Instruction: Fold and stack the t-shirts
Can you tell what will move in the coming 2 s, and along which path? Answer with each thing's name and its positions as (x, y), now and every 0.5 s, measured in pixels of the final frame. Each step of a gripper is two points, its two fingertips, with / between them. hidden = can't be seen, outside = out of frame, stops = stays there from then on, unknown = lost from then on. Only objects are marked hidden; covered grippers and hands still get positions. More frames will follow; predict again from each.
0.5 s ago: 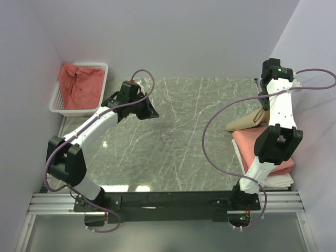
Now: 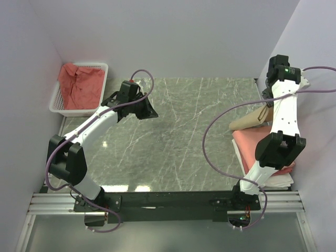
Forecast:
folded tan t-shirt: (254, 118) (254, 124) (255, 135) (256, 146) (256, 146)
robot's right gripper: (271, 106)/(271, 106) (275, 111)/(275, 111) (274, 136)/(274, 136) (267, 137)/(276, 151) (231, 120)/(244, 131)

